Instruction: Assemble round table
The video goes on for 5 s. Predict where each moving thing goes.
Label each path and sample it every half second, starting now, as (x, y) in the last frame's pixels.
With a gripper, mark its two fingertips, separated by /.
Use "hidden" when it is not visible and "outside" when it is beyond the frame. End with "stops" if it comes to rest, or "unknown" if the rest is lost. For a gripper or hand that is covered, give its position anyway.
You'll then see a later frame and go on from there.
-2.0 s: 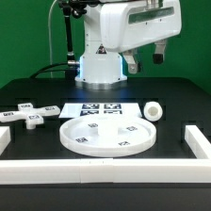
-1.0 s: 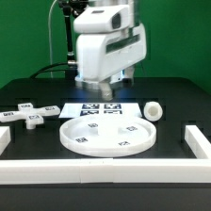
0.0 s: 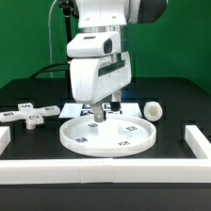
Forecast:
white round tabletop: (108, 135) (108, 135) (108, 135) (107, 136) (109, 136) (115, 138) (127, 143) (135, 146) (139, 147) stops
gripper: (102, 122)/(114, 113) (101, 128)/(113, 118) (103, 129)/(115, 119) (100, 134)/(113, 123) (102, 133)/(110, 126) (104, 133)/(111, 126) (121, 139)/(127, 131) (135, 144)/(141, 135) (133, 146)/(142, 134) (126, 122)/(139, 112) (123, 105)/(142, 99)

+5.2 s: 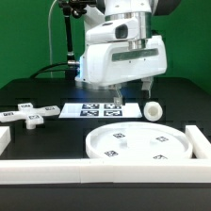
white cylindrical table leg: (153, 111) (153, 111) (153, 111) (153, 111) (153, 111) (153, 111) (153, 111) (153, 111) (153, 111) (153, 92) (151, 92)
gripper: (122, 105)/(143, 99) (119, 105)/(149, 101) (132, 106)/(162, 104) (135, 105)/(164, 104) (139, 106)/(169, 104) (141, 107)/(170, 105) (141, 114)/(169, 113) (140, 116)/(167, 115) (145, 116)/(162, 115) (145, 97)/(163, 94) (145, 100)/(163, 96)

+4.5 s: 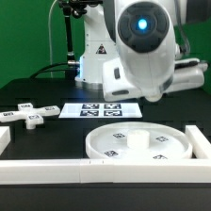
white cylindrical table leg: (153, 92) (151, 92) (151, 85) (148, 83) (139, 91) (136, 97) (137, 101) (138, 107) (138, 112) (138, 114) (141, 113)
gripper: (145, 97)/(163, 94) (145, 100)/(163, 96) (141, 81)/(161, 75) (138, 84)/(159, 79) (130, 82)/(153, 79) (125, 83)/(148, 81) (126, 89)/(149, 86) (128, 96)/(151, 93) (127, 103)/(149, 100) (127, 103)/(150, 101) (120, 102)/(156, 98)

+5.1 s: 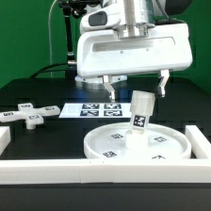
gripper: (119, 101)/(155, 97) (121, 82)/(158, 78) (125, 88)/(160, 83) (129, 89)/(165, 82) (128, 92)/(162, 88) (131, 96)/(164, 92) (130, 102)/(162, 97) (125, 104)/(153, 99) (129, 103)/(149, 100) (129, 103)/(152, 101) (128, 103)/(148, 102)

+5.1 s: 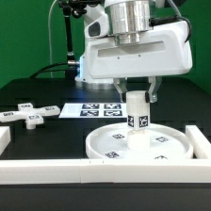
gripper: (129, 102)/(148, 102) (131, 102)/(144, 102) (139, 102)/(141, 104) (148, 102)/(144, 106) (144, 100)/(149, 105) (136, 101)/(157, 104) (131, 100)/(166, 98) (129, 103)/(166, 98) (138, 102)/(167, 97) (142, 105)/(160, 99) (149, 108)/(151, 102)

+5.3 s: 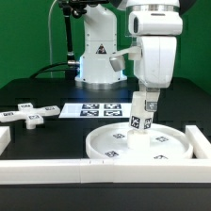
white cylindrical table leg: (142, 114) (142, 114) (141, 114) (139, 115) (139, 115) (140, 115) (140, 115) (139, 115) stops
gripper: (151, 110)/(145, 103) (150, 112)/(138, 105) (145, 111)/(137, 106) (134, 112)/(136, 106) (137, 111)/(146, 107) (130, 111)/(149, 108) (130, 111)/(152, 110) (126, 111)/(149, 111) (131, 111)/(148, 111) (131, 111)/(141, 111) (128, 111)/(156, 110)

